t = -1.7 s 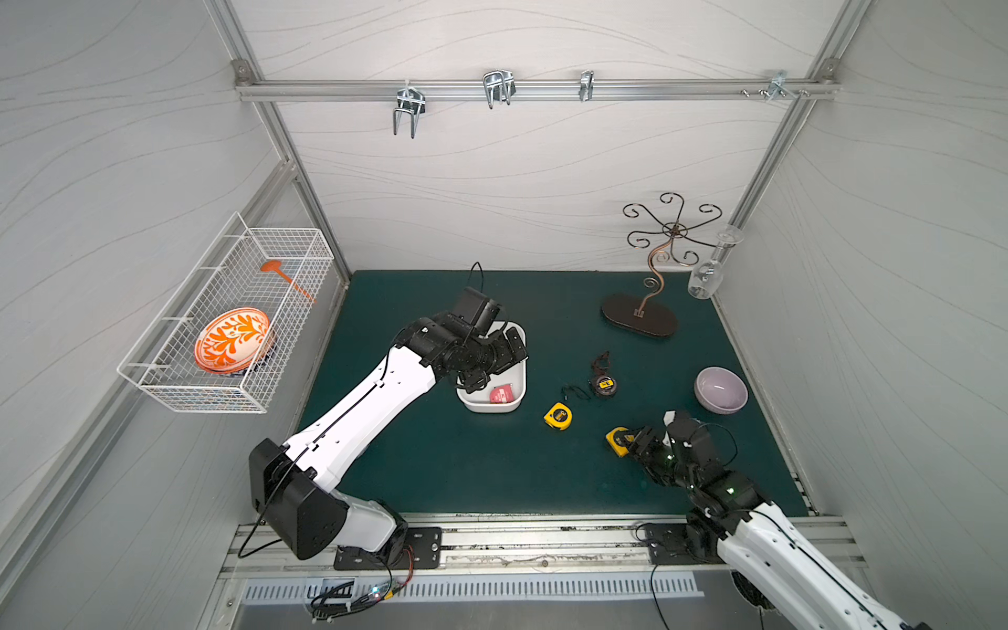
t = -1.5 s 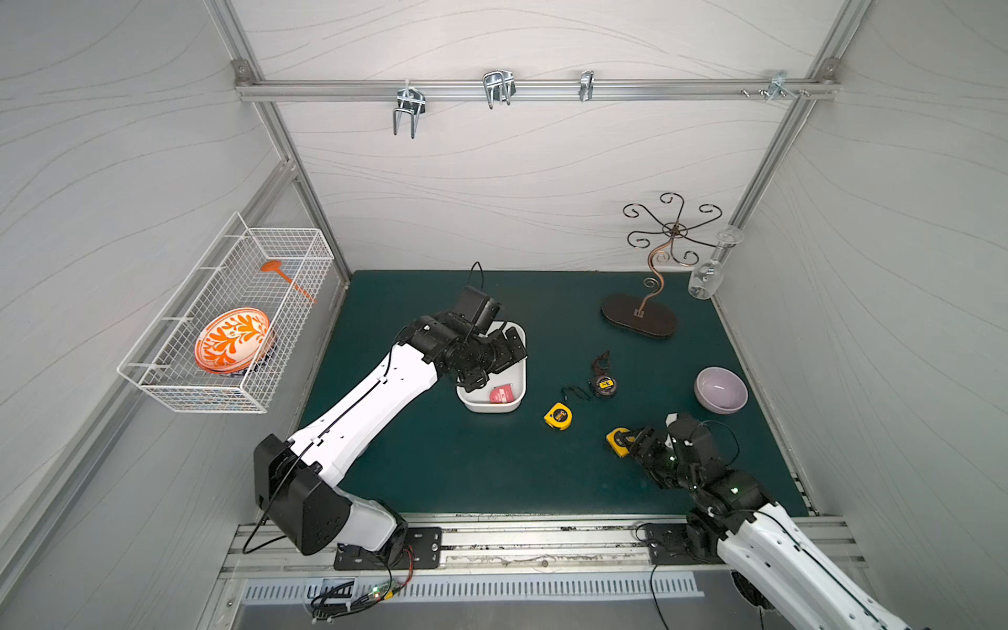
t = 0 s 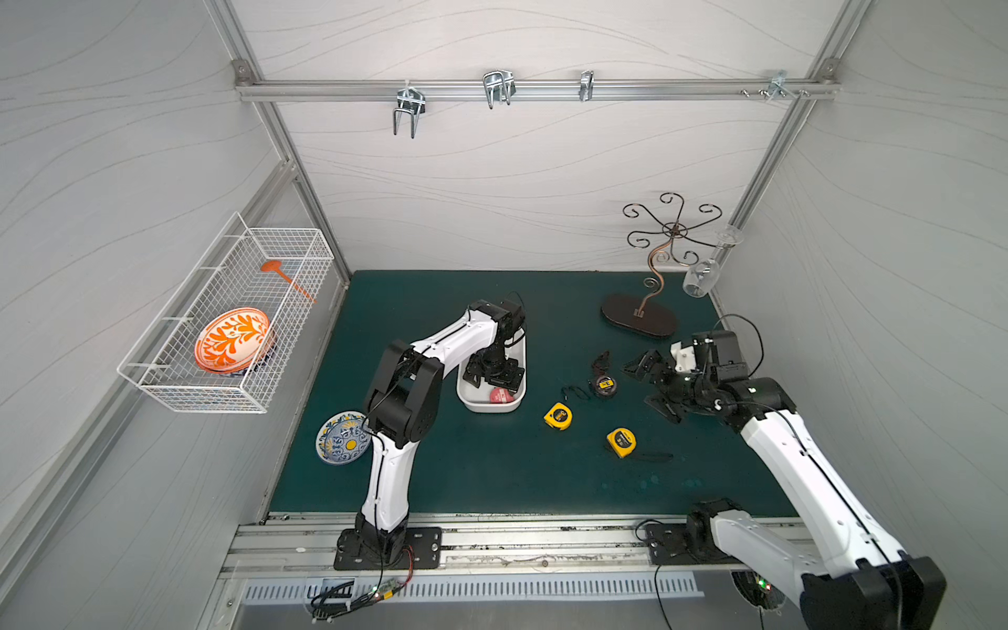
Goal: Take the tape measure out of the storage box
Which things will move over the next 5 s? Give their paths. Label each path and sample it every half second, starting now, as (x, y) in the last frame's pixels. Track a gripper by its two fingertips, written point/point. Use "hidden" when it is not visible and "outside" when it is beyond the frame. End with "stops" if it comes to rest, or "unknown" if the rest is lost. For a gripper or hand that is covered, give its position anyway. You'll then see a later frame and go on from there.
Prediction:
pink tape measure: (501, 392) (501, 392) (502, 391) (502, 387) (506, 390) (506, 392) (507, 392) (508, 392) (507, 379) (512, 335) (544, 336)
left gripper: (513, 392)/(485, 384) (513, 395)/(487, 389) (512, 394)/(490, 387) (512, 381)/(490, 375) (517, 372)/(491, 368) (518, 389)/(494, 383) (519, 394)/(496, 388) (519, 393)/(497, 388) (518, 380)/(496, 376) (523, 334)/(503, 338) (553, 328)/(536, 342)
right gripper: (646, 403)/(625, 369) (644, 398)/(624, 365) (645, 398)/(625, 363) (645, 396)/(627, 361) (644, 395)/(627, 359) (644, 395)/(627, 359) (644, 394)/(627, 358) (644, 392)/(626, 357) (635, 390)/(618, 357) (608, 389)/(594, 363) (591, 385)/(582, 362)

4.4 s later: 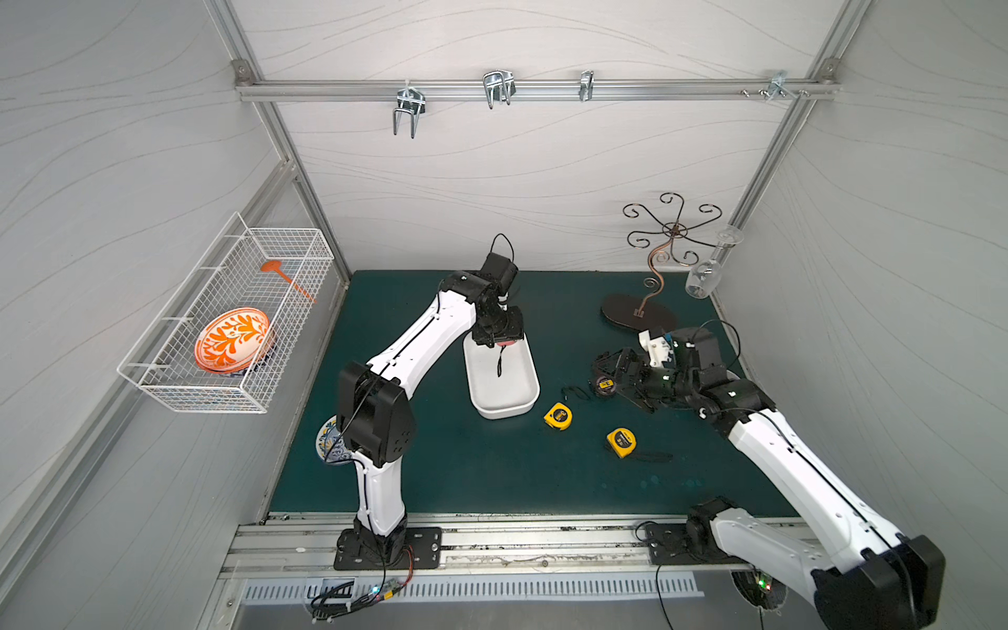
pink tape measure: (506, 337) (537, 334) (563, 344) (573, 350) (583, 351) (617, 351) (630, 387) (636, 411) stops
left gripper: (517, 337)/(496, 339) (547, 327)/(529, 339) (570, 335)/(555, 351) (579, 340)/(564, 356) (575, 338)/(560, 349) (545, 329)/(535, 309) (529, 344)/(521, 321) (524, 348)/(517, 326) (507, 358)/(500, 330) (469, 381)/(465, 348) (449, 391)/(447, 364)
right gripper: (613, 389)/(597, 362) (592, 386)/(583, 363) (584, 377)/(575, 357) (575, 366)/(573, 352) (580, 361)/(585, 351) (611, 362)/(622, 356) (625, 396)/(637, 388) (632, 417)/(644, 409) (635, 421)/(638, 401) (646, 392)/(641, 375) (647, 381)/(646, 359)

